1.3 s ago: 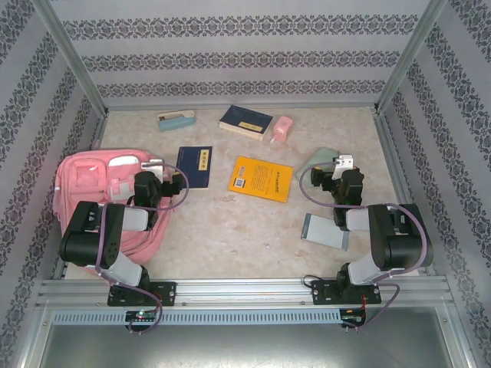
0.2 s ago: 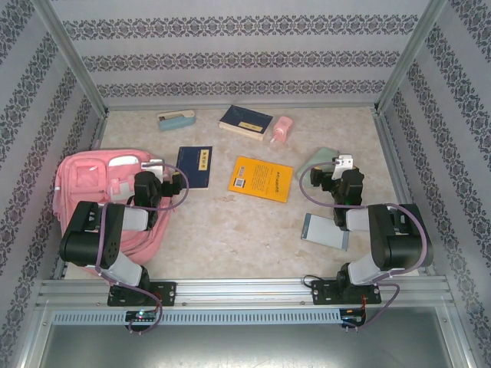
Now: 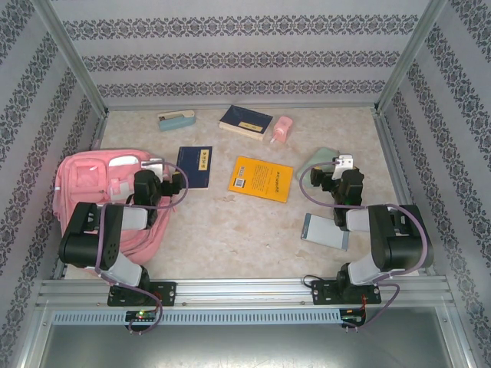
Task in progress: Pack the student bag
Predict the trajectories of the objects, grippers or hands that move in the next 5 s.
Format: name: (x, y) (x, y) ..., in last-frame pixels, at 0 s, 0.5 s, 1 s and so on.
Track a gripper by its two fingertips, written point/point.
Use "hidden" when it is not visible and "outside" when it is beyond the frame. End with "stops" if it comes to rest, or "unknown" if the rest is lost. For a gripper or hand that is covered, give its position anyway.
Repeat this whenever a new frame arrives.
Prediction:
pink backpack: (113, 205) (123, 200) (134, 195) (145, 191) (155, 187) (166, 183) (165, 181) (164, 177) (181, 165) (194, 156) (187, 156)
yellow book: (261, 179) (261, 179) (261, 179) (263, 179) (271, 181) (280, 184) stops
thin navy notebook: (193, 167) (201, 166) (208, 164) (216, 164) (227, 165) (239, 166) stops
thick navy book: (245, 122) (245, 122) (245, 122) (245, 122) (245, 122) (245, 122) (245, 122) (245, 122) (252, 122) (257, 122) (256, 121)
light blue stapler: (176, 120) (176, 120) (176, 120) (176, 120) (176, 120) (176, 120) (176, 120) (176, 120) (179, 113) (181, 107) (181, 107)
robot's left gripper: (149, 173)/(175, 173) (130, 134)/(155, 124) (142, 169)/(159, 162) (185, 156)/(201, 152) (198, 157)/(215, 156) (176, 197)/(194, 190) (182, 229)/(199, 221) (179, 234)/(190, 226) (169, 216)/(181, 210) (162, 210)/(178, 203) (177, 214)/(193, 211)
robot's right gripper: (318, 166)/(344, 167) (345, 148)/(370, 160) (330, 146)/(354, 156) (323, 146)/(348, 156) (295, 146)/(320, 150) (233, 150)/(245, 151) (215, 163)/(227, 165) (220, 164)/(220, 164) (232, 159)/(232, 159) (241, 173)/(241, 173) (241, 178)/(241, 178)

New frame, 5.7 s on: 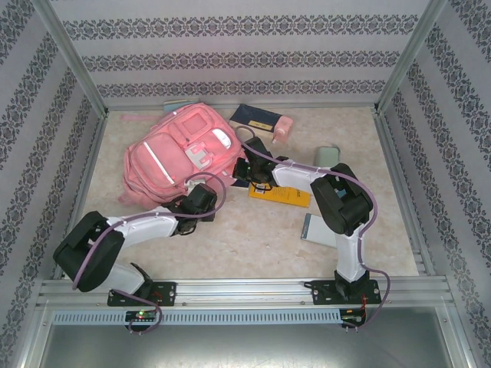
pink backpack: (183, 156) (183, 155) (183, 154) (184, 153) (184, 153) (187, 155) (197, 156) (209, 158) (214, 161) (214, 161) (218, 159)
robot's left gripper: (198, 207)/(209, 207) (201, 202)/(210, 202) (203, 200)/(209, 201) (206, 200)/(212, 202) (209, 201)/(210, 201) (189, 201)/(190, 201) (169, 205)/(169, 205) (203, 211)/(204, 211) (217, 212)/(217, 212) (216, 211)/(216, 211) (201, 206)/(202, 206)
robot's right gripper: (237, 172)/(237, 172) (237, 172)/(237, 172) (237, 172)/(237, 172) (237, 171)/(237, 171) (237, 171)/(237, 171) (241, 164)/(241, 164) (254, 158)/(254, 158) (259, 146)/(270, 151) (240, 183)/(249, 188) (235, 195)/(235, 195) (245, 179)/(245, 179)

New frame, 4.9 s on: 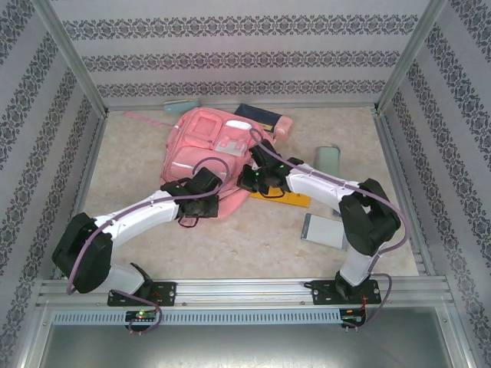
pink backpack: (216, 159) (226, 159) (229, 157) (234, 159) (235, 160) (235, 160) (237, 161) (239, 160) (226, 159) (203, 163) (195, 166)
thick navy book: (255, 121) (259, 116) (259, 113) (255, 111) (253, 110) (253, 110) (253, 110) (253, 110) (239, 111) (211, 112) (198, 112)
light blue stapler: (181, 107) (181, 107) (181, 107) (181, 107) (181, 107) (181, 107) (181, 107) (181, 107) (181, 107) (167, 107) (158, 107)
robot's left gripper: (209, 209)/(209, 209) (181, 200)/(181, 200) (200, 200)/(200, 200) (238, 212)/(238, 212) (241, 216)/(242, 216) (241, 216)/(242, 217) (224, 213)/(225, 214) (196, 192)/(196, 192) (186, 188)/(187, 188) (167, 203)/(168, 203) (161, 214)/(176, 213)
robot's right gripper: (241, 184)/(241, 184) (260, 172)/(260, 172) (271, 151)/(271, 151) (282, 151)/(292, 156) (270, 196)/(279, 202) (265, 202)/(268, 204) (276, 196)/(276, 196) (281, 193)/(281, 193) (273, 189)/(273, 189) (254, 180)/(254, 180) (252, 172)/(253, 173)

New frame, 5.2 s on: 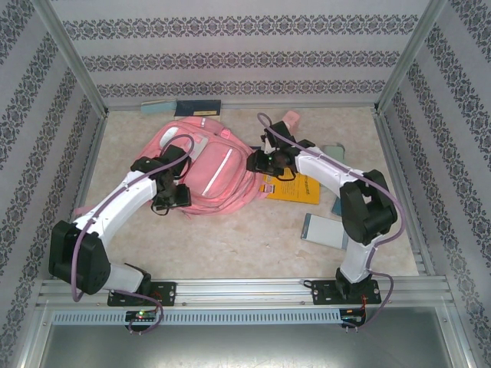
pink backpack: (198, 166) (197, 166) (189, 164) (184, 164) (199, 174) (183, 171) (177, 170) stops
robot's left gripper: (169, 206)/(185, 204) (222, 189)/(236, 190) (219, 192)/(232, 194) (217, 193)/(228, 193) (258, 200)/(264, 200) (234, 198)/(240, 198) (234, 188)/(245, 190) (262, 207)/(267, 208) (269, 198)/(274, 198) (259, 196)/(265, 196) (255, 199)/(260, 198)
robot's right gripper: (250, 167)/(261, 170) (278, 175)/(289, 179) (285, 179)/(295, 182) (298, 173)/(308, 177) (303, 187)/(312, 190) (289, 192)/(298, 194) (296, 184)/(305, 187) (304, 183)/(313, 186) (294, 193)/(302, 196) (289, 185)/(298, 188) (303, 163)/(315, 167)

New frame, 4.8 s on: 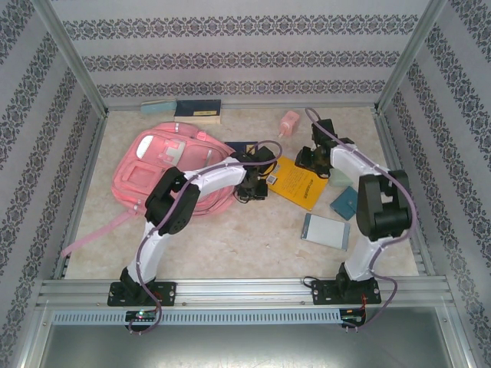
yellow book: (296, 182) (297, 182) (296, 190) (289, 191) (289, 191) (288, 190) (288, 189) (287, 185) (286, 184) (283, 175) (281, 158)
robot's left gripper: (253, 199)/(259, 199) (263, 192)/(268, 192) (263, 182)/(269, 181) (260, 192)/(268, 190) (267, 194)/(275, 191) (266, 194)/(274, 190) (267, 191)/(273, 186) (270, 186)/(275, 181) (273, 185)/(277, 182) (274, 177)/(276, 175) (272, 157)/(273, 155)
robot's right gripper: (301, 164)/(310, 168) (302, 168)/(313, 173) (301, 184)/(312, 189) (299, 189)/(309, 193) (299, 189)/(308, 193) (297, 188)/(305, 191) (297, 187)/(305, 191) (298, 187)/(307, 191) (292, 186)/(300, 190) (293, 173)/(305, 182) (289, 152)/(294, 167)

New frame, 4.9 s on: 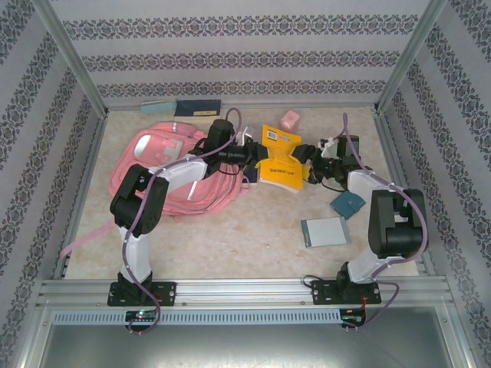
pink backpack: (175, 169) (175, 169) (175, 169) (175, 169) (175, 169) (178, 167) (181, 165) stops
yellow book: (281, 159) (284, 154) (280, 160) (275, 165) (270, 168) (252, 165) (228, 162) (195, 163) hidden hidden hidden
robot's left gripper: (271, 159)/(272, 157) (271, 155)/(272, 153) (244, 156)/(251, 153) (210, 167)/(221, 169) (206, 178)/(212, 180) (203, 164)/(204, 164) (195, 150)/(196, 150) (194, 146)/(194, 146) (195, 144)/(196, 144) (195, 143)/(195, 143) (187, 142)/(188, 141)
robot's right gripper: (289, 155)/(296, 169) (289, 151)/(290, 157) (288, 157)/(289, 159) (284, 161)/(284, 163) (278, 163)/(279, 166) (269, 167)/(270, 169) (239, 152)/(241, 155) (204, 162)/(205, 164) (183, 157)/(185, 159) (178, 155)/(185, 165) (188, 153)/(201, 169)

